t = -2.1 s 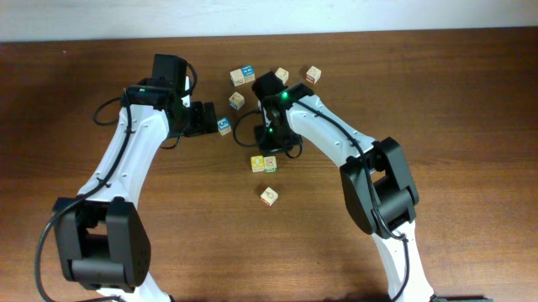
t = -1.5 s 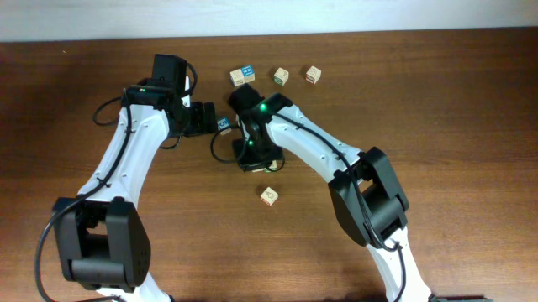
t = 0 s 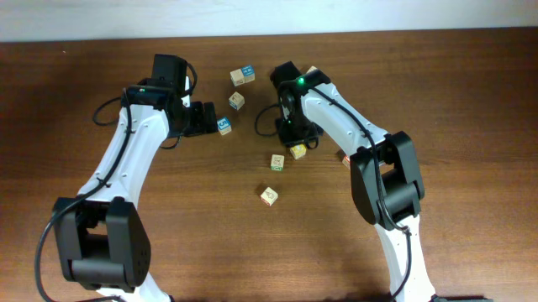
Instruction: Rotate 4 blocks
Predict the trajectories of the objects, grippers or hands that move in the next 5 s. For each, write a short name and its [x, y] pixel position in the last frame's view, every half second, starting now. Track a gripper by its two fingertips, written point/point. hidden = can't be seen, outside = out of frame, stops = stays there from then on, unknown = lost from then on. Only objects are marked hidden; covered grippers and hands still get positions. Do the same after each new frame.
green-lettered wooden block: [277, 163] [274, 164] [271, 166] [267, 167] hidden hidden [261, 167] stops
yellow wooden block: [298, 151] [292, 157] [286, 163] [281, 169] hidden hidden hidden [274, 171] stops
plain cream wooden block: [269, 196] [269, 196] [269, 196] [269, 196] [269, 196] hidden hidden [292, 175] hidden [289, 169] [285, 170]
robot's right gripper: [290, 145]/[300, 143] [285, 152]/[302, 153] [289, 157]/[303, 156] [288, 167]/[295, 167] [278, 167]/[286, 166] [260, 210]/[260, 210] [279, 185]/[279, 185] [289, 170]/[289, 170] [293, 183]/[294, 183] [298, 176]/[298, 176] [293, 175]/[294, 175]

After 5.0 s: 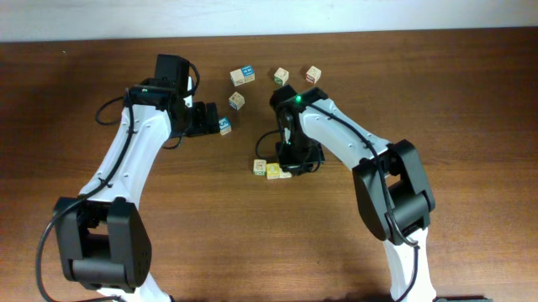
robot's right gripper: [293, 175]/[294, 175] [275, 148]/[278, 148] [251, 151]/[251, 151] [252, 156]/[252, 156] [252, 158]/[252, 158] [238, 158]/[240, 157] [241, 164]/[243, 163] [250, 149]/[253, 148] [250, 155]/[251, 155] [249, 160]/[250, 160] [369, 137]/[380, 139]

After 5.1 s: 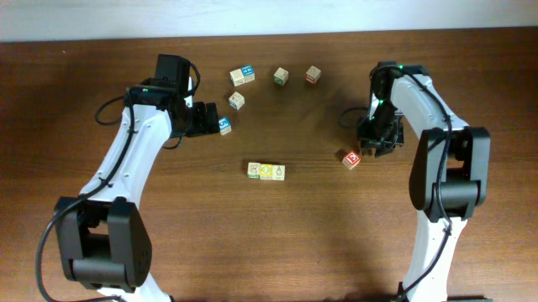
red wooden block: [351, 159] [328, 179] [317, 180] [293, 183] hidden hidden hidden hidden [288, 172] stops
robot's right gripper: [365, 152]/[375, 154] [320, 171]/[326, 170] [327, 182]/[331, 182] [302, 191]/[307, 192] [298, 188]/[301, 188] [293, 189]/[293, 189] [285, 188]/[285, 188] [285, 185]/[285, 185] [277, 146]/[277, 146] [276, 159]/[276, 159] [291, 155]/[291, 155]

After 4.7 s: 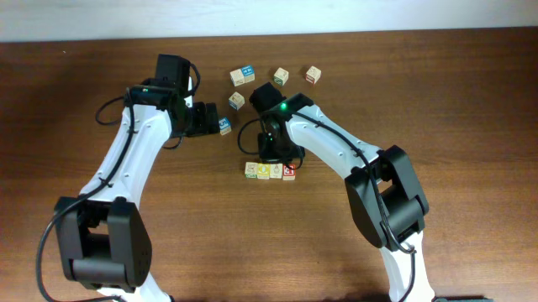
green-lettered wooden block: [251, 170] [251, 170] [249, 170] [248, 170] [247, 170] [247, 170] [248, 170] [248, 170] [244, 170] [241, 170] [240, 170]
yellow wooden block: [263, 171] [263, 171] [261, 171] [261, 171] [259, 171] [259, 171] [261, 171] [260, 171] [255, 169] [251, 168] [248, 167]
plain cream wooden block: [276, 170] [276, 170] [274, 170] [274, 170] [272, 170] [272, 170] [272, 170] [272, 170] [268, 168] [261, 165] [257, 163]
red wooden block: [288, 172] [288, 172] [287, 172] [286, 172] [284, 172] [284, 172] [285, 172] [285, 172] [280, 167] [272, 162] [265, 161]
robot's left gripper: [174, 131]/[213, 124] [174, 131]/[213, 124] [174, 131]/[213, 124] [204, 139]/[204, 139] [218, 162]/[218, 162] [241, 170]/[241, 170] [242, 168]/[242, 168] [243, 168]/[243, 168] [238, 168]/[238, 168] [237, 170]/[237, 170] [234, 170]/[234, 170]
robot's right gripper: [275, 161]/[275, 161] [306, 160]/[306, 160] [294, 170]/[294, 170] [307, 161]/[307, 161] [292, 168]/[292, 168] [292, 168]/[292, 168] [293, 168]/[293, 168] [293, 171]/[293, 171] [287, 167]/[288, 167] [279, 159]/[279, 159] [269, 157]/[269, 157]

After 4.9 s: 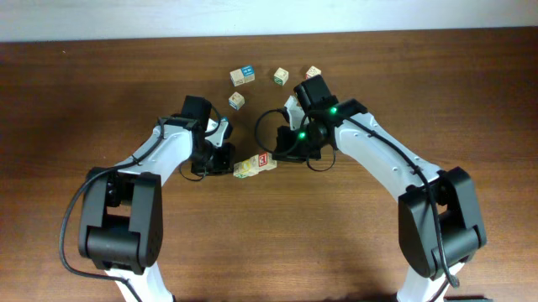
plain cream wooden block: [258, 164] [250, 163] stops
red wooden block: [267, 161] [256, 159] [250, 160] stops
robot's left gripper: [235, 170]/[235, 170] [234, 171]/[234, 171] [243, 172]/[243, 172] [224, 162]/[224, 162] [224, 162]/[224, 162] [224, 162]/[224, 162] [224, 162]/[224, 162] [224, 162]/[224, 162] [224, 162]/[224, 162] [128, 127]/[165, 121] [106, 128]/[153, 119]
robot's right gripper: [273, 158]/[273, 158] [261, 155]/[261, 155] [253, 157]/[253, 157] [249, 156]/[249, 156] [237, 152]/[253, 152] [230, 157]/[249, 155] [219, 157]/[250, 154] [215, 161]/[246, 156] [216, 158]/[248, 154] [333, 115]/[383, 114] [422, 158]/[486, 160]

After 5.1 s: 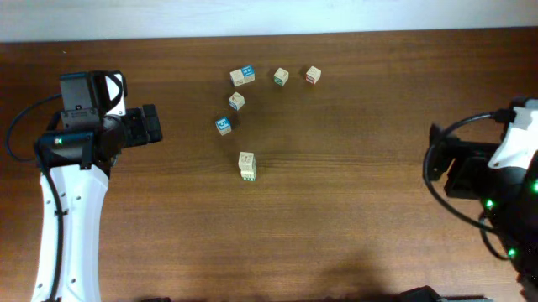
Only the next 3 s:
robot's left gripper: [106, 128]/[153, 119] [105, 127]/[152, 119] [105, 127]/[152, 119] [101, 178]/[149, 166] [125, 191]/[173, 191] stops
robot's right gripper: [429, 129]/[496, 132] [389, 176]/[436, 173] [369, 186]/[411, 179] stops

